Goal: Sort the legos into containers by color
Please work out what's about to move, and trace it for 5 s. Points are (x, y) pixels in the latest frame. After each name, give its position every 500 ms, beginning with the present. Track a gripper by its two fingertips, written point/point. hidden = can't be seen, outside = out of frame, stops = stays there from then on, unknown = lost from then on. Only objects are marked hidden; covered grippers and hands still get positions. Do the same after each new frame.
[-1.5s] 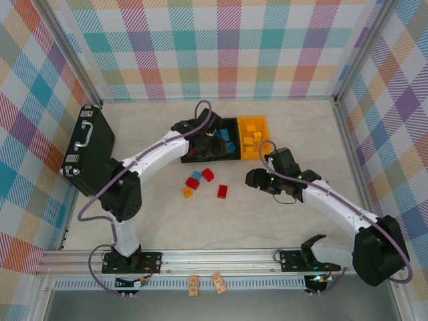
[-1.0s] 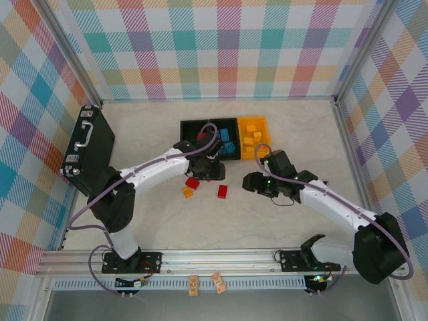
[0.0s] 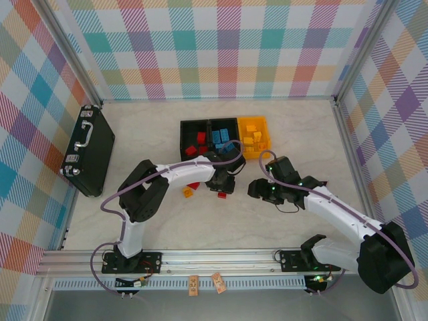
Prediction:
red lego brick: (222, 192) (211, 174) (199, 156) (197, 140) (193, 139) hidden hidden (191, 140) stops
robot's left gripper: (223, 183)/(230, 183) (220, 178)/(226, 179) (197, 147)/(203, 147) (192, 131)/(198, 130) (188, 130)/(196, 130) (186, 132)/(197, 131) (186, 153)/(198, 151) (197, 165)/(210, 160) (204, 172)/(216, 166) (210, 172)/(216, 169) (210, 173)/(216, 171)
robot's right gripper: (253, 188)/(264, 192) (252, 188)/(264, 191) (242, 175)/(254, 178) (237, 167)/(248, 170) (236, 167)/(248, 171) (237, 168)/(248, 170) (242, 169)/(254, 172) (245, 174)/(257, 177) (246, 175)/(258, 178) stops

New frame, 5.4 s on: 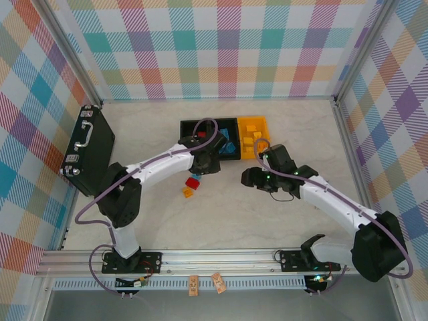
yellow lego brick: (187, 192) (187, 192) (187, 192) (187, 192) (187, 192) (187, 192) (187, 192) (187, 192) (186, 192) (186, 192) (196, 181)
robot's left gripper: (206, 163)/(213, 161) (192, 139)/(199, 137) (190, 126)/(196, 124) (189, 128)/(197, 127) (187, 130)/(197, 127) (180, 147)/(191, 144) (177, 173)/(191, 169) (180, 183)/(194, 178) (181, 186)/(190, 182) (182, 185)/(187, 183) (190, 173)/(196, 172)
robot's right gripper: (245, 177)/(257, 179) (234, 161)/(246, 164) (233, 161)/(244, 164) (232, 159)/(243, 162) (232, 159)/(243, 162) (230, 166)/(241, 168) (232, 176)/(244, 178) (229, 180)/(241, 181) (229, 181)/(241, 182) (229, 181)/(241, 182) (236, 176)/(248, 178)

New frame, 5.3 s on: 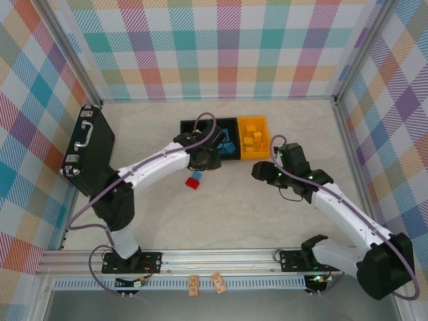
yellow lego brick: (211, 166) hidden hidden hidden hidden (249, 148) (249, 148) (249, 148) (249, 148) (249, 148) hidden
robot's left gripper: (209, 158)/(214, 156) (239, 135)/(245, 134) (250, 134)/(255, 133) (248, 136)/(258, 135) (229, 143)/(243, 142) (197, 166)/(213, 166) (181, 172)/(200, 173) (185, 177)/(201, 178) (186, 180)/(197, 181) (187, 160)/(199, 159) (189, 139)/(199, 137)
robot's right gripper: (257, 168)/(269, 172) (269, 167)/(281, 173) (271, 169)/(283, 175) (270, 171)/(282, 177) (265, 172)/(276, 178) (241, 184)/(253, 185) (235, 184)/(248, 185) (236, 185)/(248, 185) (236, 185)/(249, 185) (234, 179)/(247, 179) (229, 170)/(242, 170)

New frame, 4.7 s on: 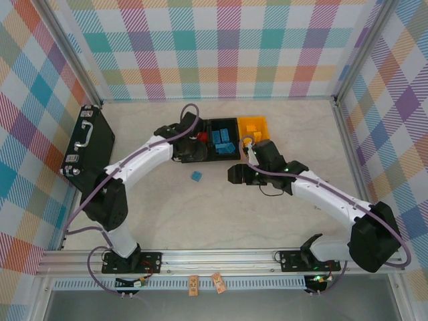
blue lego brick: (196, 176) (196, 176) (196, 176) (196, 176) (196, 176) hidden hidden hidden hidden hidden (225, 138)
robot's left gripper: (189, 147)/(200, 146) (189, 135)/(200, 133) (189, 136)/(203, 134) (186, 137)/(201, 135) (187, 162)/(203, 162) (190, 166)/(205, 167) (192, 171)/(202, 172) (196, 172)/(203, 173) (206, 159)/(213, 159) (221, 139)/(227, 139) (224, 127)/(230, 126)
robot's right gripper: (231, 172)/(244, 172) (229, 170)/(242, 170) (230, 169)/(243, 170) (230, 169)/(243, 170) (230, 178)/(242, 177) (230, 183)/(242, 182) (231, 184)/(243, 184) (232, 185)/(244, 184) (240, 175)/(252, 177) (248, 165)/(260, 169) (251, 163)/(263, 167)

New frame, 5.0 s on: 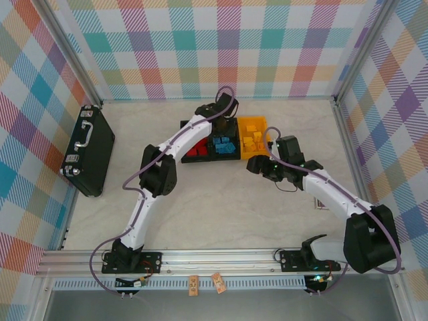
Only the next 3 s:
robot's left gripper: (224, 126)/(230, 126) (224, 127)/(236, 126) (210, 136)/(224, 134) (169, 147)/(193, 141) (119, 149)/(143, 138) (123, 165)/(145, 156) (128, 160)/(150, 153)
robot's right gripper: (251, 163)/(263, 167) (251, 163)/(263, 168) (251, 161)/(264, 166) (249, 149)/(269, 154) (280, 144)/(305, 147) (291, 154)/(315, 157) (290, 151)/(313, 154)

